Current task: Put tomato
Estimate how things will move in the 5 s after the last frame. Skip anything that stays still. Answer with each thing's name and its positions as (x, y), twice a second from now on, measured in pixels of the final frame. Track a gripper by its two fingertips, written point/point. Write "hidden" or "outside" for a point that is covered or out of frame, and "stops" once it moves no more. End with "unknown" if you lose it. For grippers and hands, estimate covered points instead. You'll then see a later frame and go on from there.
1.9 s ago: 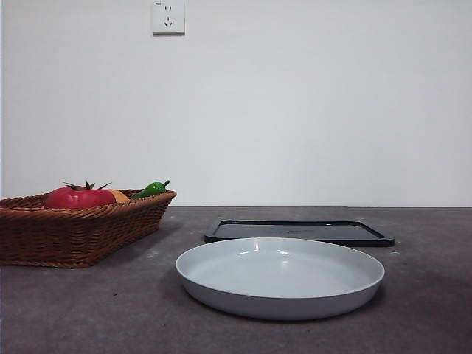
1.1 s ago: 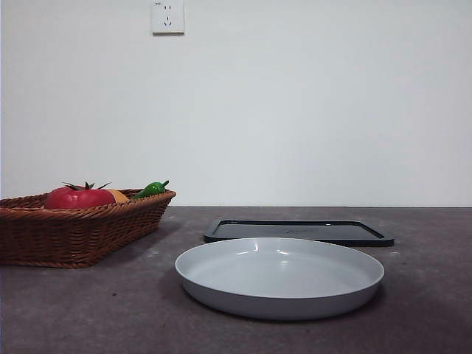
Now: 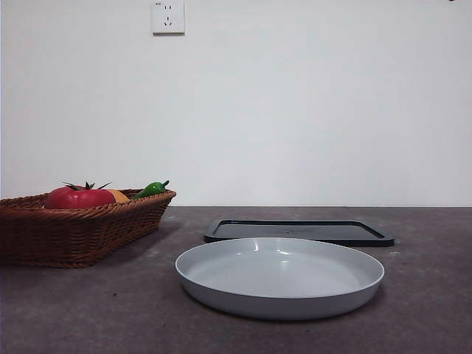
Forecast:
red tomato: (80, 216) (80, 216) (80, 216) (80, 216) (80, 216) (80, 216) (80, 216) (80, 216) (89, 199) (125, 127) (188, 100)
left gripper: outside outside outside (43, 27)/(0, 50) (80, 113)/(26, 130) (101, 158)/(52, 162) (107, 189)/(59, 190) (110, 208)/(62, 208) (115, 192)/(72, 194) (148, 112)/(105, 127) (208, 80)/(166, 107)
right gripper: outside (430, 0)/(435, 3) (413, 0)/(441, 27) (413, 0)/(442, 30) stops

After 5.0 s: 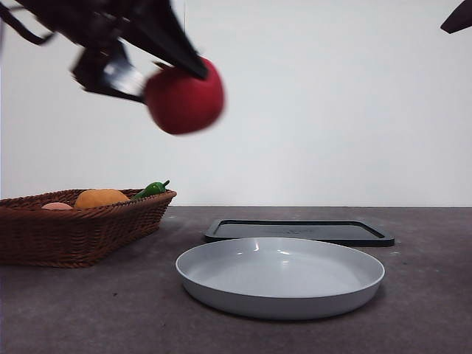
red tomato: (185, 96) (245, 192) (268, 236) (273, 243) (279, 243) (281, 243) (280, 243) (280, 243) (280, 243) (280, 243) (279, 236)
left gripper: (205, 76)/(164, 103) (270, 177)/(221, 190) (296, 226)/(244, 231) (300, 230)/(245, 236) (270, 140)/(217, 163) (167, 34)/(120, 85) (87, 0)/(45, 68) (81, 0)/(40, 67) stops
right gripper: (413, 0)/(443, 31) (413, 0)/(443, 31) (413, 0)/(443, 31) (415, 0)/(446, 32) (418, 0)/(449, 34) (416, 0)/(447, 34) (415, 0)/(446, 34) (328, 52)/(366, 96) (258, 154)/(312, 179) (241, 221)/(304, 227) (241, 246)/(301, 240)

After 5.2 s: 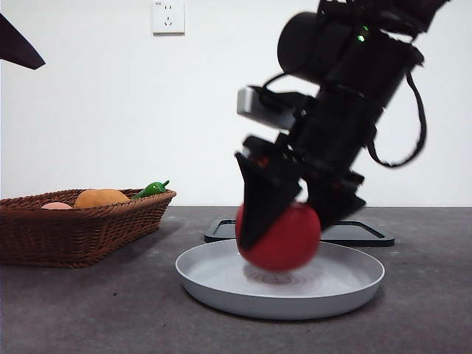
red tomato: (278, 232) (282, 124) (292, 196) (292, 209) stops
left gripper: (81, 0)/(41, 66) (83, 0)/(43, 66) (87, 0)/(48, 63) (87, 0)/(48, 63) (88, 0)/(49, 62) (91, 0)/(53, 60) (91, 0)/(53, 60) (91, 0)/(53, 60) (91, 0)/(54, 58) (73, 6)/(62, 23) (69, 7)/(64, 16)
right gripper: (243, 248)/(299, 237) (256, 129)/(300, 130) (269, 205)/(308, 201) (269, 219)/(310, 215) (266, 219)/(313, 218) outside (442, 0)/(465, 35) (434, 4)/(471, 54) (433, 6)/(471, 59) (449, 36)/(463, 51) (452, 41)/(462, 49)

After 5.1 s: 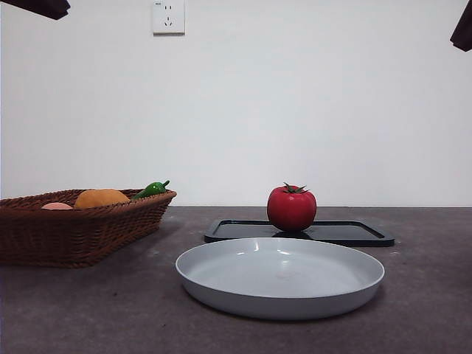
right gripper: (452, 41)/(462, 49) (452, 41)/(462, 49) (452, 41)/(462, 49) (452, 41)/(462, 49) (452, 41)/(462, 49) (452, 41)/(462, 49) (452, 41)/(462, 49) (452, 41)/(462, 49) (453, 32)/(462, 41) (454, 15)/(463, 23) outside

